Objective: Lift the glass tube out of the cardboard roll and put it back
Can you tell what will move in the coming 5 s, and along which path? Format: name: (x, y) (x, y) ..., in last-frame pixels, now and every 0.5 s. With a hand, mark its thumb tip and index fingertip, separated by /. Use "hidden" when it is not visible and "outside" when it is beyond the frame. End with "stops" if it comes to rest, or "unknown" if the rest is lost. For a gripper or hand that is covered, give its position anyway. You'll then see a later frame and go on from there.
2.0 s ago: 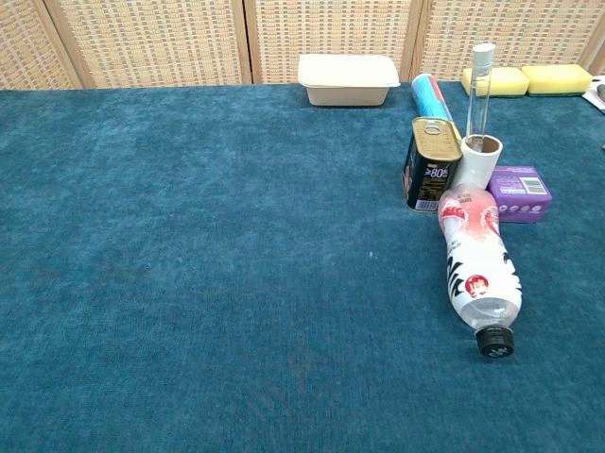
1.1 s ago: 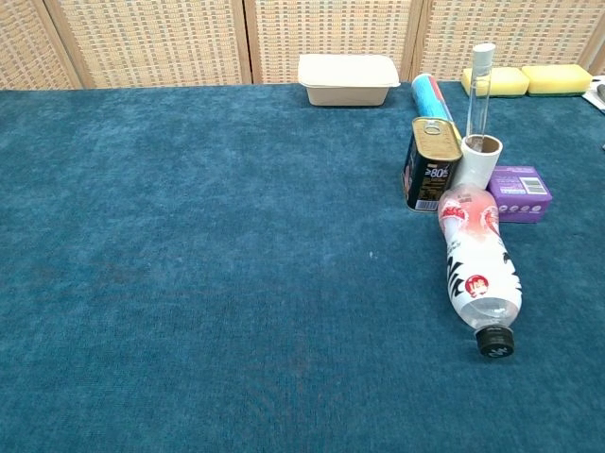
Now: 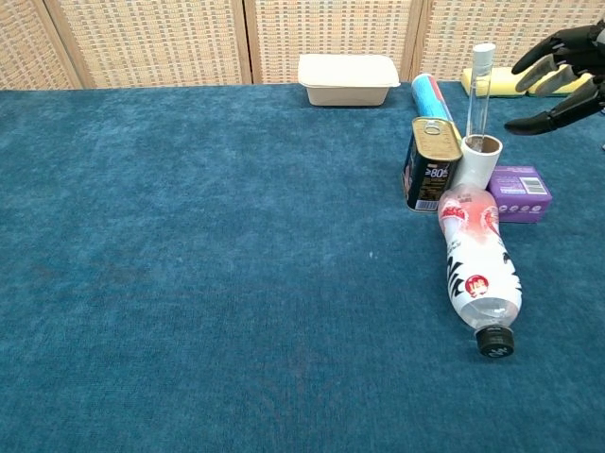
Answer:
black five-fingered robot hand: (506, 126)/(513, 72) (480, 128)/(487, 78) (466, 134)/(471, 85) (466, 138)/(477, 95) (467, 142)/(476, 103) (467, 138)/(477, 107) (462, 137)/(475, 110) (460, 135)/(475, 112) (460, 133)/(475, 113) (460, 132)/(476, 113) (458, 128)/(476, 111)

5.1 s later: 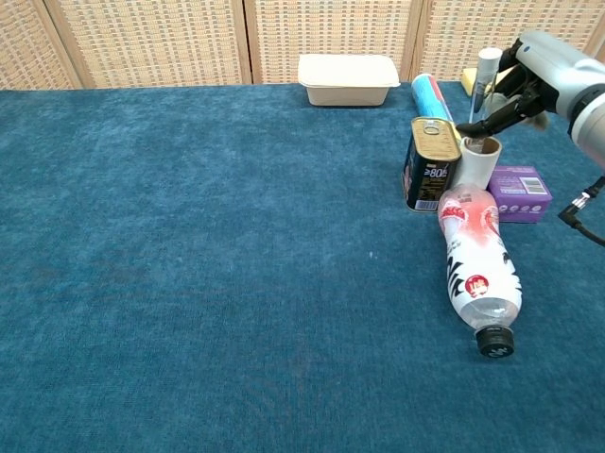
glass test tube with white cap: (479, 118) (477, 116) (472, 111) (472, 102) (481, 90) (489, 69) (502, 58) (514, 56) (524, 39) (517, 23) (492, 23)
black five-fingered robot hand: (458, 127)/(475, 110) (455, 125)/(475, 109) (449, 119)/(470, 103) (448, 109)/(470, 93) (455, 99)/(478, 83) (461, 78)/(485, 62) (475, 58)/(499, 40) (491, 36)/(515, 22) (499, 14)/(523, 6) (487, 2)/(511, 0) (458, 4)/(482, 0)

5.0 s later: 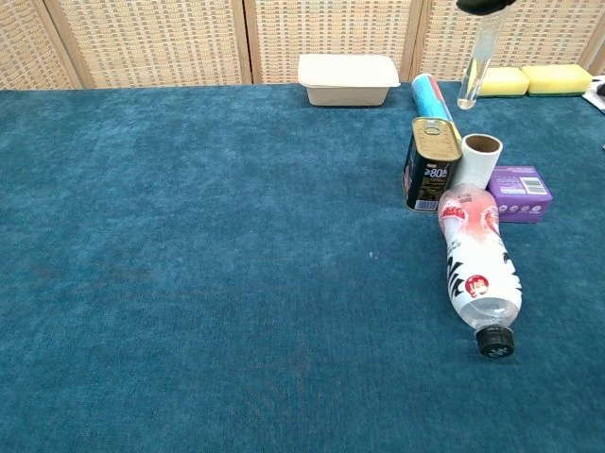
glass test tube with white cap: (492, 23) (475, 39) (480, 13) (477, 20) (434, 32) (403, 29) (395, 21) (395, 13) (390, 36) (363, 50) (371, 22)
black five-fingered robot hand: (458, 4)/(482, 0) (441, 15)/(463, 0) (450, 0)/(470, 0) (445, 0)/(464, 0) (391, 4)/(411, 0) (359, 6)/(379, 0) (352, 3)/(372, 0) (356, 0)/(375, 0) (353, 32)/(373, 23) (322, 53)/(345, 30) (329, 14)/(352, 1)

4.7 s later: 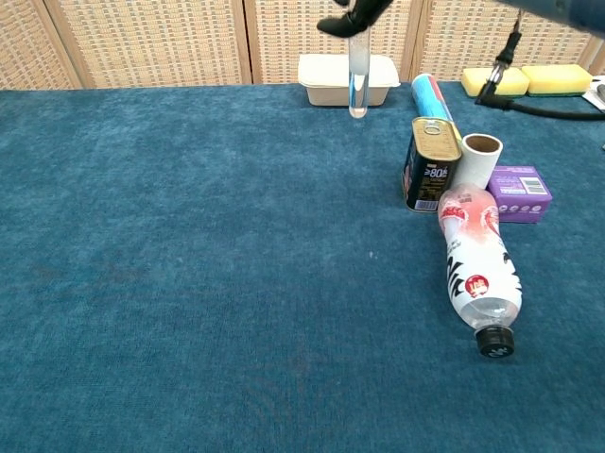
glass test tube with white cap: (359, 29) (378, 17) (438, 12) (495, 12) (529, 25) (515, 46) (507, 57) (496, 63) (481, 67) (475, 74) (477, 81)
black five-fingered robot hand: (319, 26)/(342, 3) (337, 6)/(358, 0) (401, 2)/(422, 0) (459, 2)/(480, 0) (491, 14)/(512, 0) (475, 36)/(501, 13) (468, 51)/(495, 28) (457, 61)/(483, 40) (444, 71)/(468, 51) (440, 84)/(462, 64) (443, 93)/(464, 76)

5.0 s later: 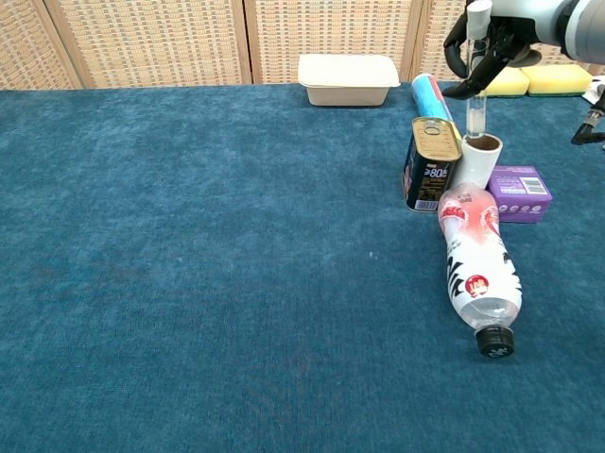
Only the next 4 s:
glass test tube with white cap: (477, 81) (484, 90) (487, 96) (485, 98) (485, 95) (485, 98) (478, 109) (473, 116) (473, 116)
black five-fingered robot hand: (443, 93)/(464, 76) (451, 103)/(471, 83) (455, 109)/(475, 87) (456, 110)/(474, 86) (456, 106)/(468, 84) (458, 109)/(461, 86) (462, 110)/(454, 76) (473, 89)/(458, 41) (486, 58)/(471, 1)

